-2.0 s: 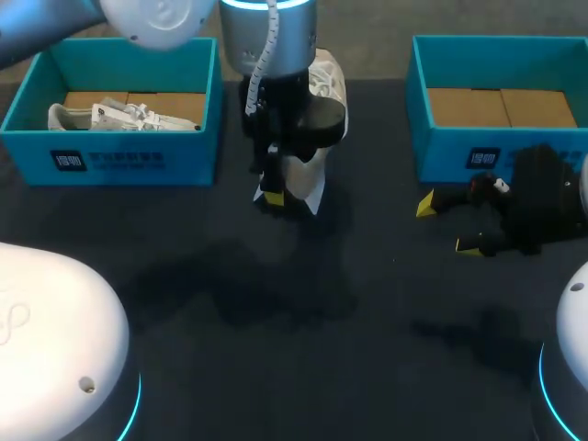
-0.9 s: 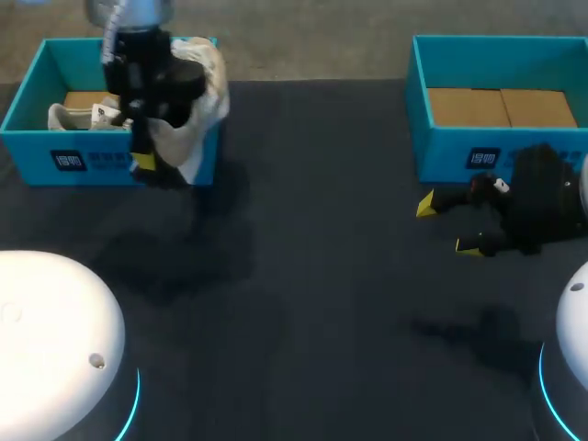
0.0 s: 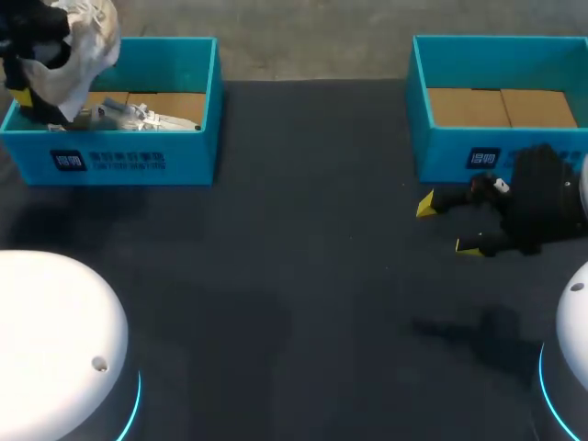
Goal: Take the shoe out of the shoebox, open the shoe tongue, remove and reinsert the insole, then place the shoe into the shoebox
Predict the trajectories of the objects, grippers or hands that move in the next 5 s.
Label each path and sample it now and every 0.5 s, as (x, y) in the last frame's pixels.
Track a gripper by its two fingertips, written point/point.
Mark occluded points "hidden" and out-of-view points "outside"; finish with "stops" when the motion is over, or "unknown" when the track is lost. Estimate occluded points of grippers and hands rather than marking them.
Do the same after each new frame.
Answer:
beige and white sneaker: (72, 54) (48, 32) (55, 24) (57, 24) (59, 24) (73, 29) (78, 34) (83, 39) (90, 46) (105, 58) (122, 73)
robot's left gripper: (31, 99)/(26, 102) (5, 74)/(1, 77) (21, 62)/(17, 65) (22, 61)/(17, 64) outside outside (5, 42)/outside (10, 40)/(2, 38) (13, 38)/(5, 36) (39, 53)/(32, 52) (54, 67)/(47, 65)

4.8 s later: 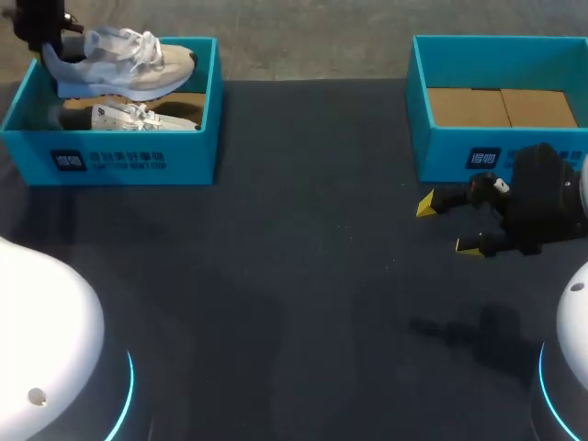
beige and white sneaker: (118, 67) (129, 83) (132, 89) (135, 95) stops
robot's left gripper: (49, 62)/(42, 61) (63, 77)/(56, 75) (71, 90)/(65, 88) (78, 94)/(67, 91) (89, 80)/(51, 74) (81, 56)/(41, 52) (73, 47)/(31, 42) (74, 49)/(32, 45) (67, 68)/(24, 63) (69, 90)/(25, 85) (71, 108)/(30, 104)

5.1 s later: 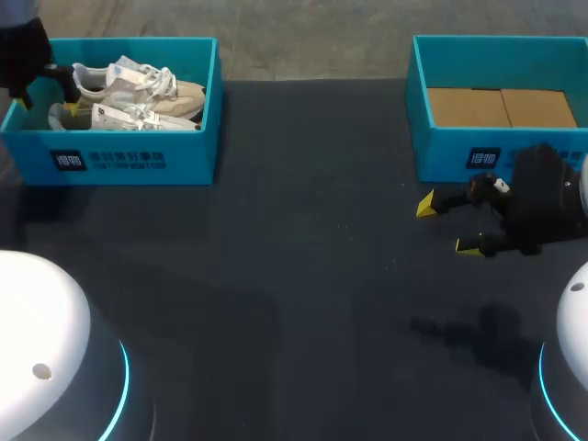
white sneaker with black logo: (124, 130) (124, 130) (124, 130) (123, 127) (116, 115) (108, 103) (84, 73) (81, 51) (83, 45) (86, 45) (102, 52)
robot's left gripper: (72, 111)/(31, 108) (61, 120)/(42, 118) (66, 129)/(45, 126) (62, 138)/(50, 136) (57, 131)/(50, 129) (39, 107)/(32, 105) (20, 68)/(14, 66) (10, 47)/(3, 45) (10, 40)/(3, 38) (10, 40)/(3, 38) (20, 49)/(13, 47)

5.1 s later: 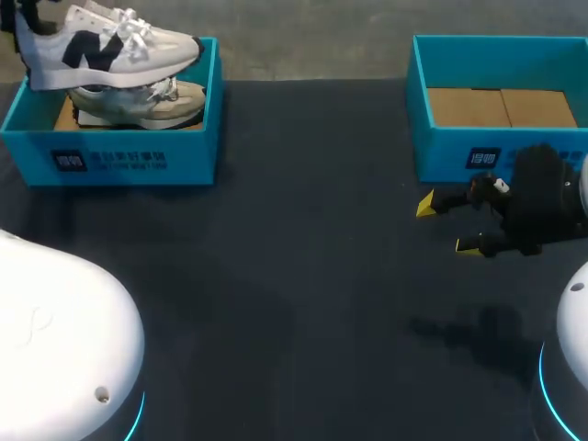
white sneaker with black logo: (107, 53) (146, 74) (194, 106) (237, 141) (280, 176) (284, 205) (288, 233) (287, 266) (288, 281) stops
robot's left gripper: (26, 51)/(18, 50) (61, 70)/(53, 69) (104, 97)/(96, 94) (142, 128)/(133, 126) (182, 166)/(173, 164) (194, 187)/(185, 184) (197, 223)/(189, 221) (200, 256)/(192, 254) (205, 274)/(198, 272) (214, 276)/(196, 273) (231, 261)/(181, 255)

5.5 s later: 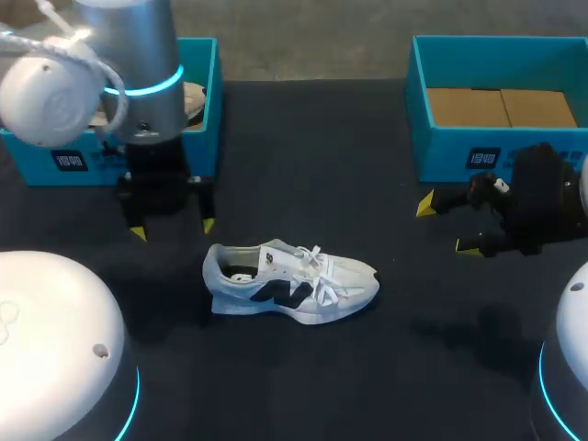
robot's left gripper: (201, 228)/(148, 235) (187, 226)/(134, 236) (187, 229)/(135, 247) (164, 221)/(122, 253) (155, 216)/(127, 256) (152, 230)/(132, 270) (165, 246)/(152, 287) (193, 258)/(186, 299) (216, 259)/(210, 299) (233, 260)/(227, 300) (239, 265)/(235, 298)

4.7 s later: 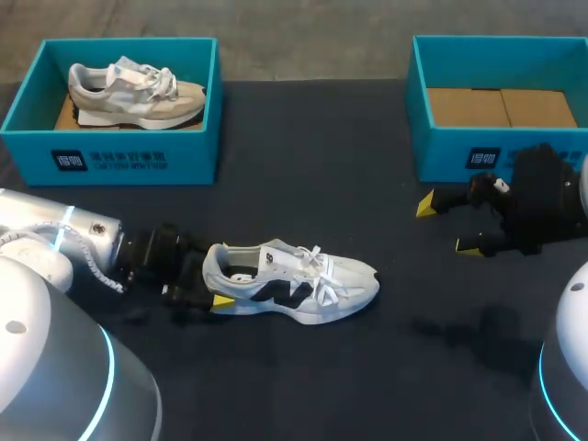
robot's right gripper: (420, 213)/(455, 244) (420, 213)/(455, 244) (420, 213)/(455, 244) (406, 220)/(446, 247) (353, 210)/(402, 232) (303, 219)/(358, 234) (276, 231)/(332, 240) (280, 239)/(333, 245) (257, 256)/(309, 257) (243, 264)/(294, 260) (247, 276)/(294, 266)

